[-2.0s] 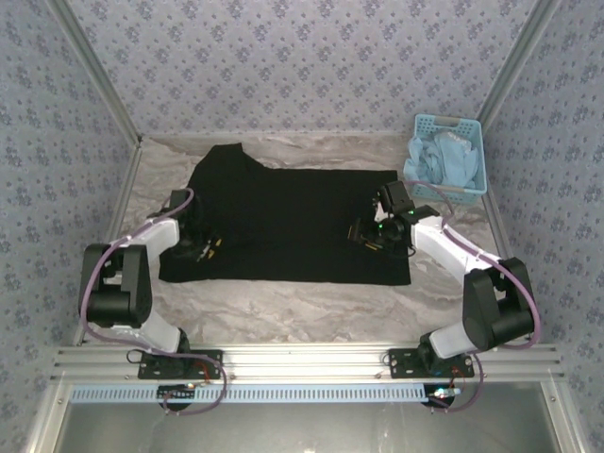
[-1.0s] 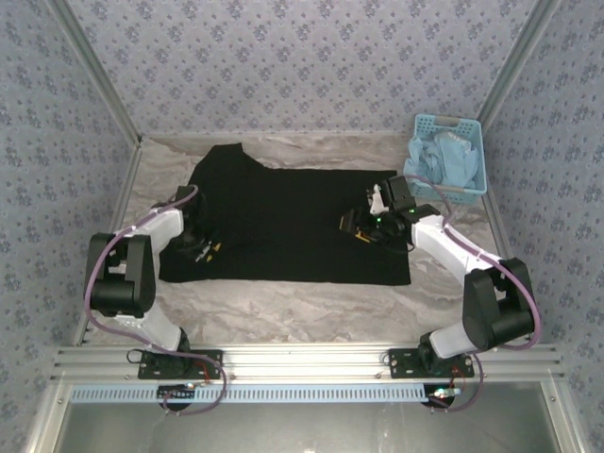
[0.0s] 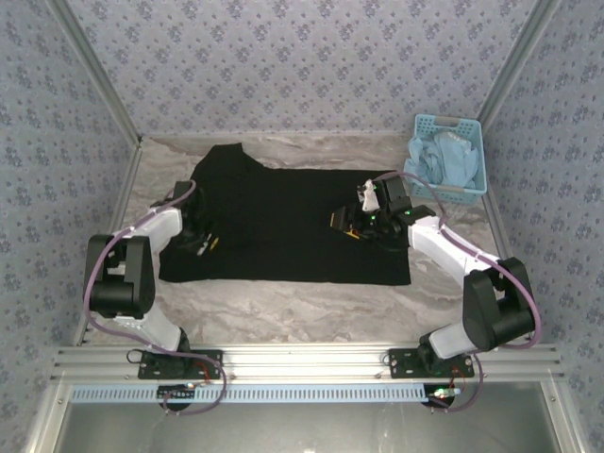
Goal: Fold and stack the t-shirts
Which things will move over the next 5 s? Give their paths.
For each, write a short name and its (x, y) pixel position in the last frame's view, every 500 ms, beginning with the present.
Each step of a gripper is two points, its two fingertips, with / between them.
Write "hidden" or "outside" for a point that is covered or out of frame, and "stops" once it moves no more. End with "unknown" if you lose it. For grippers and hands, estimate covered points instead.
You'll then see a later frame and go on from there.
black t-shirt: (284, 223) (284, 223) (284, 223) (284, 223) (282, 226) (279, 240) (277, 249) stops
robot's left gripper: (214, 242)/(214, 242) (235, 206)/(236, 206) (250, 205)/(250, 205) (215, 219)/(225, 213) (199, 253)/(203, 247) (188, 280)/(193, 272) (179, 179)/(188, 167) (195, 167)/(204, 156) (202, 175)/(207, 170) (202, 172)/(203, 171) (198, 155)/(198, 155)
robot's right gripper: (349, 216)/(361, 224) (352, 210)/(364, 219) (353, 213)/(365, 222) (376, 231)/(387, 240) (383, 255)/(395, 262) (380, 276)/(395, 282) (388, 198)/(405, 207) (394, 183)/(411, 190) (403, 177)/(421, 182) (401, 176)/(414, 180) (402, 181)/(410, 184)

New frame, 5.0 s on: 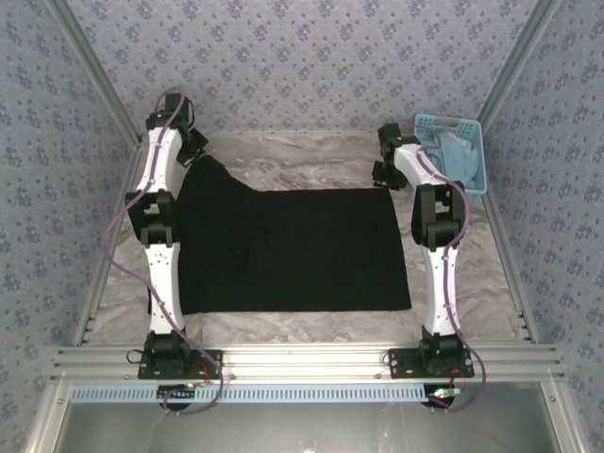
black t-shirt: (276, 246) (276, 247) (279, 252) (280, 261) (281, 270) (282, 272) (282, 274) (282, 275) (282, 275) (284, 268) (288, 262)
robot's left gripper: (197, 155)/(198, 155) (198, 167)/(198, 167) (183, 188)/(183, 187) (166, 234)/(167, 233) (162, 263)/(162, 262) (165, 294)/(165, 294) (160, 292)/(160, 291) (155, 294)/(165, 280) (169, 238)/(174, 228) (179, 237)/(181, 235) (172, 214)/(179, 205)
robot's right gripper: (402, 181)/(410, 184) (407, 185)/(408, 185) (414, 187)/(415, 187) (424, 220)/(425, 220) (427, 237)/(427, 237) (427, 250)/(427, 250) (429, 252)/(429, 252) (427, 257)/(439, 263) (407, 242)/(416, 247) (409, 231)/(415, 234) (403, 203)/(415, 208)

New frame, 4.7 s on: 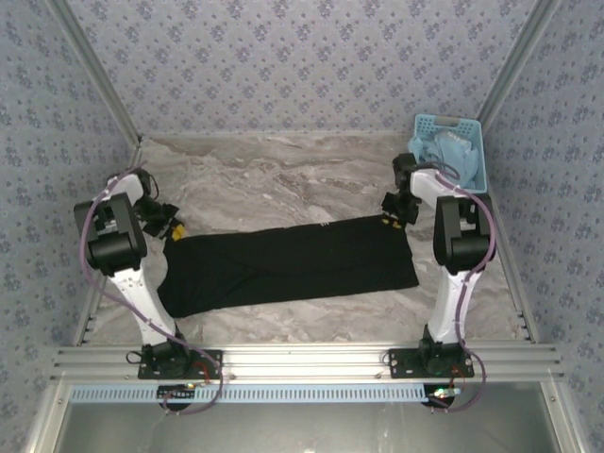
black t-shirt: (286, 264) (290, 260) (290, 260) (290, 260) (290, 260) (289, 262) (288, 262) (288, 262) (288, 255) (290, 226) (290, 222)
robot's left gripper: (180, 236)/(181, 233) (185, 216)/(193, 208) (212, 243)/(224, 234) (222, 253)/(228, 250) (227, 259)/(228, 259) (253, 291)/(254, 290) (254, 299)/(266, 291) (200, 285)/(209, 273) (202, 257)/(209, 248) (204, 211)/(213, 202) (210, 227)/(218, 222)
robot's right gripper: (408, 219)/(415, 223) (395, 201)/(409, 207) (350, 215)/(364, 219) (351, 219)/(364, 224) (352, 218)/(365, 222) (357, 222)/(369, 227) (360, 231)/(372, 235) (338, 237)/(349, 240) (358, 224)/(368, 226) (360, 195)/(371, 199) (346, 195)/(360, 199)

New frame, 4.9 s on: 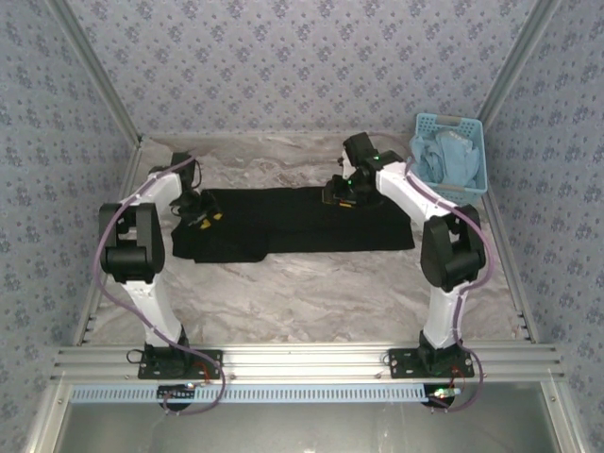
robot's left gripper: (209, 222)/(217, 217) (211, 239)/(218, 235) (215, 269)/(216, 269) (210, 254)/(215, 249) (214, 247)/(224, 239) (216, 253)/(228, 248) (219, 260)/(220, 260) (199, 298)/(215, 287) (182, 250)/(192, 237) (184, 240)/(194, 232) (189, 244)/(196, 239)
robot's right gripper: (347, 193)/(361, 198) (350, 204)/(363, 209) (351, 207)/(365, 211) (352, 207)/(365, 211) (353, 214)/(366, 218) (353, 214)/(366, 218) (354, 216)/(367, 220) (357, 220)/(370, 224) (371, 222)/(383, 229) (354, 205)/(366, 213) (353, 206)/(365, 215)

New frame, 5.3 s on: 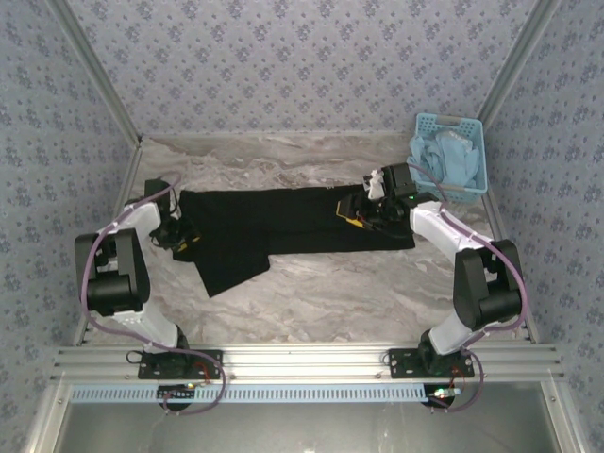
robot's left gripper: (186, 244)/(195, 238) (190, 245)/(194, 243) (190, 237)/(190, 236) (191, 242)/(196, 239) (188, 243)/(196, 238) (194, 241)/(194, 241) (191, 221)/(192, 221) (189, 196)/(189, 196) (192, 205)/(192, 204) (195, 195)/(196, 195) (194, 187)/(194, 187)

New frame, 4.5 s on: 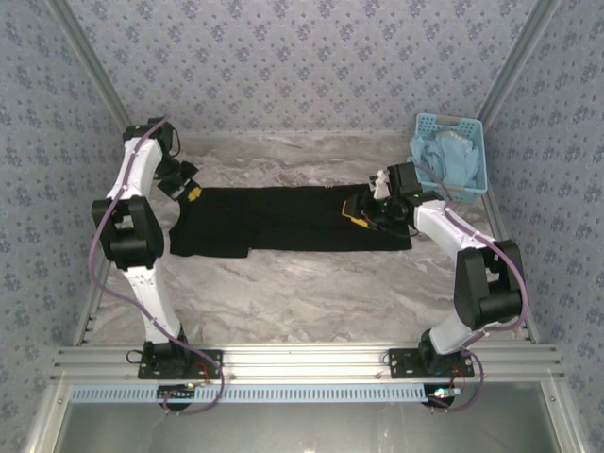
robot's left gripper: (196, 196)/(196, 195) (194, 186)/(194, 186) (182, 210)/(190, 205) (182, 218)/(190, 211) (188, 215)/(194, 209) (192, 215)/(195, 212) (190, 214)/(190, 214) (183, 229)/(183, 228) (179, 246)/(181, 245) (217, 226)/(227, 223) (233, 232)/(243, 232)

